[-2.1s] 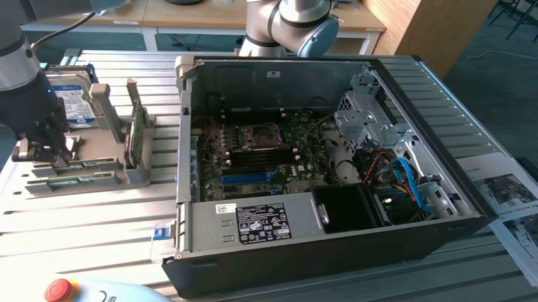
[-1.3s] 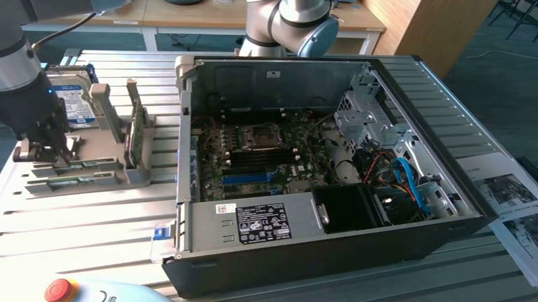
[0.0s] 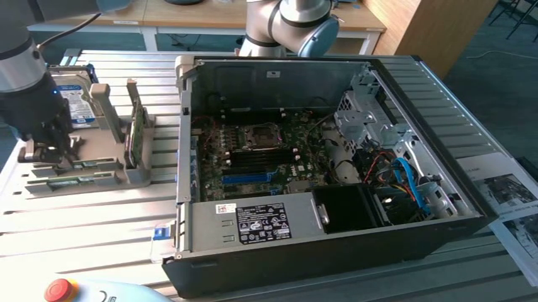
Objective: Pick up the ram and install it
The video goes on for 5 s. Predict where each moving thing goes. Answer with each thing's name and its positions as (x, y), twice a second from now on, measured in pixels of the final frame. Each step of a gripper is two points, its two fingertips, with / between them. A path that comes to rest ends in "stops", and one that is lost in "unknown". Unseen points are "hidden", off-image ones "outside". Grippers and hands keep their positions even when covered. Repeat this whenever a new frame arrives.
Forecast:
gripper: (71, 161)/(69, 167) (72, 161)/(70, 168) (73, 162)/(71, 168) (74, 162)/(72, 168) (74, 162)/(72, 169) (75, 163)/(73, 170) (76, 165)/(74, 172) (77, 167)/(75, 173) stops

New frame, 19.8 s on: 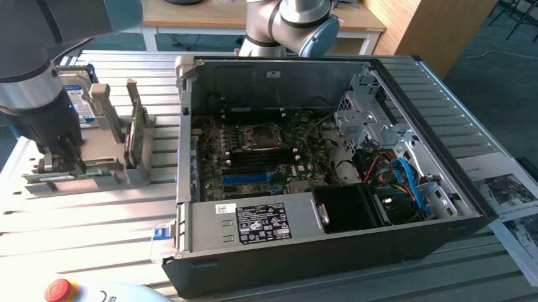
green RAM stick: (66, 175) (66, 174) (66, 174) (65, 173) (64, 172) (63, 171) (62, 169) (61, 168) (59, 166) (58, 164) (56, 162)
gripper: (80, 172)/(80, 173) (79, 171)/(79, 172) (79, 170)/(78, 171) (78, 169)/(78, 170) (77, 168)/(77, 169) (76, 167)/(76, 168) (75, 166)/(75, 167) (74, 164)/(74, 165) (73, 163)/(73, 164) (72, 161)/(72, 162) (71, 159)/(71, 160)

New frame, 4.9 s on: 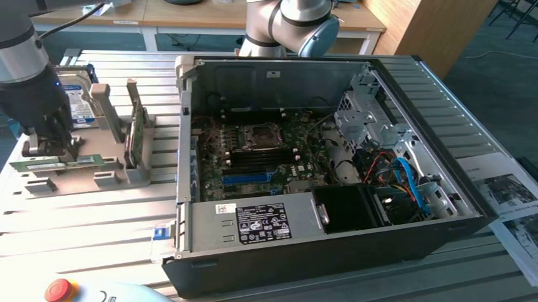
green RAM stick: (56, 163) (54, 161) (52, 158) (51, 156) (49, 153) (48, 151) (47, 149) (45, 146) (44, 144) (42, 142) (41, 139)
gripper: (71, 160)/(71, 161) (70, 158)/(69, 159) (68, 155)/(68, 156) (66, 153)/(66, 154) (65, 151)/(64, 152) (63, 148)/(63, 149) (61, 146)/(61, 147) (59, 144)/(59, 144) (58, 141)/(57, 142) (56, 139)/(56, 139) (54, 136)/(54, 137)

